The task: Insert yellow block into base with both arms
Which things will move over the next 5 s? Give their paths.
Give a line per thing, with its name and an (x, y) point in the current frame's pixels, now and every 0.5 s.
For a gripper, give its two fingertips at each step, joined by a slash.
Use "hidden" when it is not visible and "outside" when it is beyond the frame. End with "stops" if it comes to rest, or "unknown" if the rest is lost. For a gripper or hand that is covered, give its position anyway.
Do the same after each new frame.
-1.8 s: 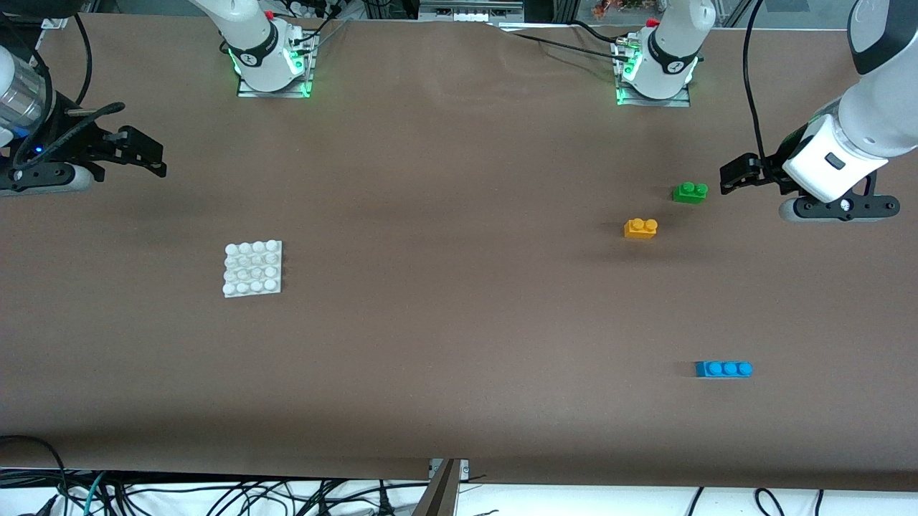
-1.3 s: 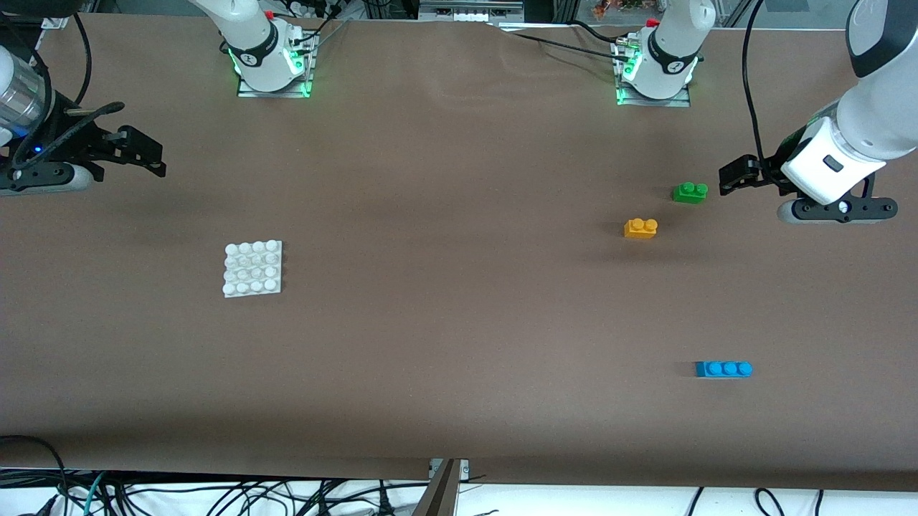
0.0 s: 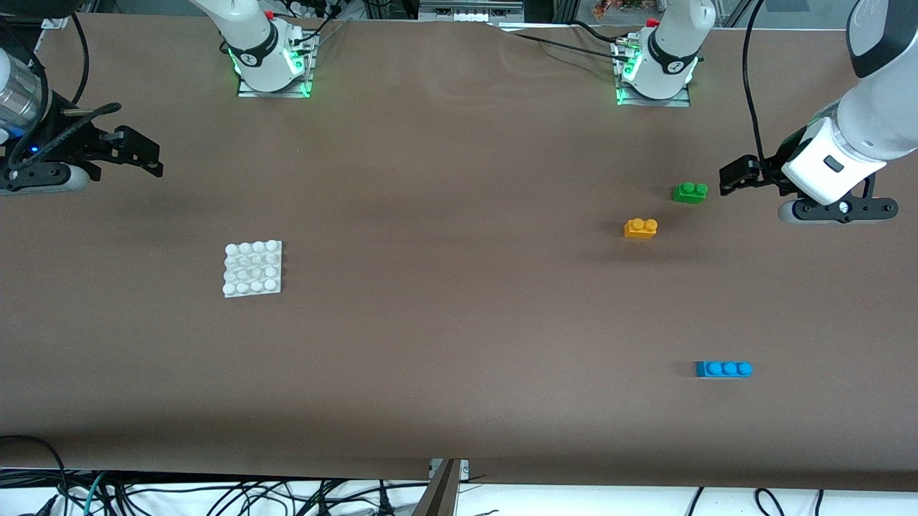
robot's right gripper: (102, 176)/(159, 172) (103, 174)/(159, 170) (101, 168)/(158, 164) (102, 168)/(158, 164) (102, 167)/(159, 164) (102, 167)/(159, 164) (102, 167)/(159, 164) (107, 172)/(163, 168) (165, 224)/(209, 223) (190, 251)/(230, 251) (202, 264)/(239, 266)

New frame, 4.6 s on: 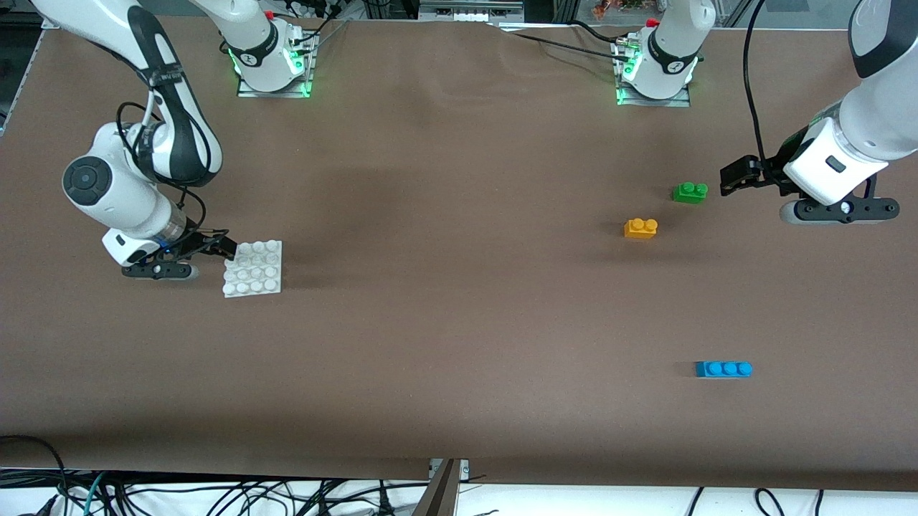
white studded base plate: (252, 268) (252, 268) (252, 268) (252, 268) (253, 269) (254, 269) (273, 272) (328, 276) (393, 272) (431, 262) (464, 251)
robot's right gripper: (191, 256)/(230, 256) (205, 265)/(241, 268) (209, 267)/(245, 270) (214, 268)/(249, 271) (220, 272)/(248, 273) (224, 272)/(249, 274) (242, 273)/(266, 276) (296, 277)/(319, 281) (364, 272)/(387, 276) (427, 259)/(450, 263) (466, 243)/(489, 246)

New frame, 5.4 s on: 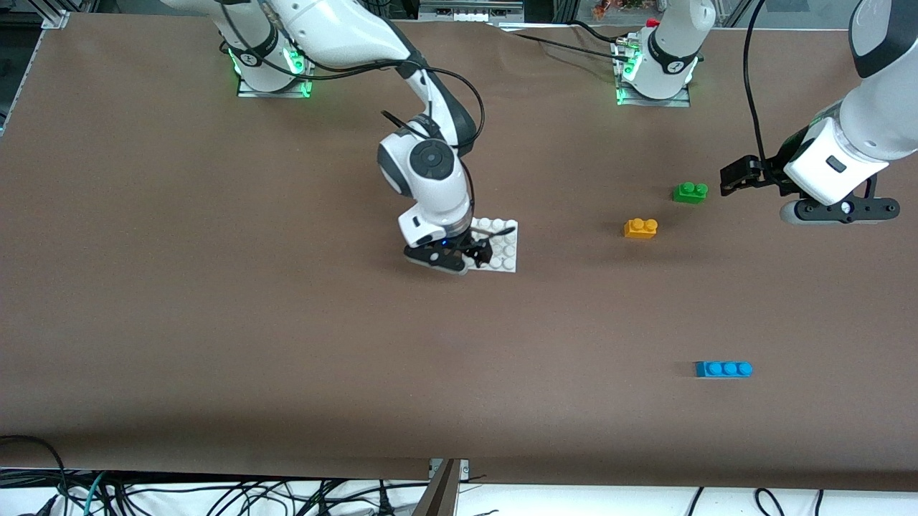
robot's left gripper: (724, 190)/(778, 189) (724, 190)/(778, 189) (724, 190)/(778, 189) (724, 189)/(777, 188) (718, 187)/(772, 188) (717, 187)/(771, 188) (717, 187)/(771, 188) (697, 191)/(749, 192) (645, 210)/(688, 214) (632, 219)/(671, 223) (627, 224)/(664, 229)
robot's right gripper: (445, 252)/(478, 261) (319, 263)/(363, 275) (130, 200)/(180, 206) (123, 179)/(176, 185) (120, 181)/(174, 186) (119, 182)/(174, 187) (119, 182)/(174, 187) (119, 183)/(174, 188) (121, 188)/(176, 193) (131, 209)/(184, 213) (138, 211)/(192, 214)

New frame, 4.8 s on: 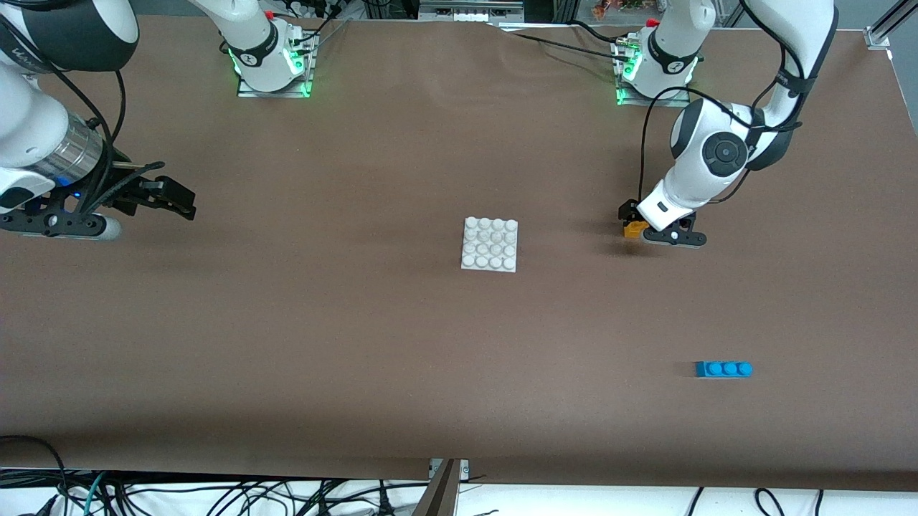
yellow block: (640, 228) (641, 229) (642, 230) (643, 231) (643, 231) (643, 230) (644, 232) (601, 231) (540, 228) (513, 230) (492, 232)
robot's left gripper: (626, 223)/(663, 227) (633, 225)/(670, 230) (628, 227)/(664, 232) (627, 229)/(661, 233) (628, 228)/(659, 233) (631, 223)/(657, 227) (634, 225)/(660, 229) (606, 220)/(635, 224) (529, 220)/(558, 221) (475, 217)/(503, 218) (477, 227)/(503, 228)

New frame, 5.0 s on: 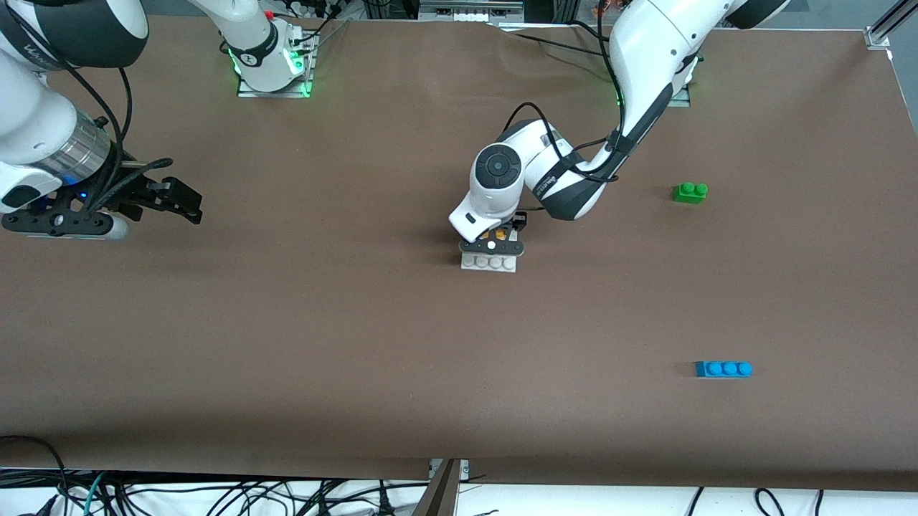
robot's left gripper: (476, 227)/(503, 228) (478, 226)/(505, 228) (478, 226)/(504, 228) (478, 227)/(504, 228) (473, 226)/(510, 227) (474, 226)/(511, 226) (496, 220)/(539, 218) (551, 212)/(600, 203) (671, 202)/(726, 196) (744, 207)/(799, 206) (734, 184)/(790, 186)

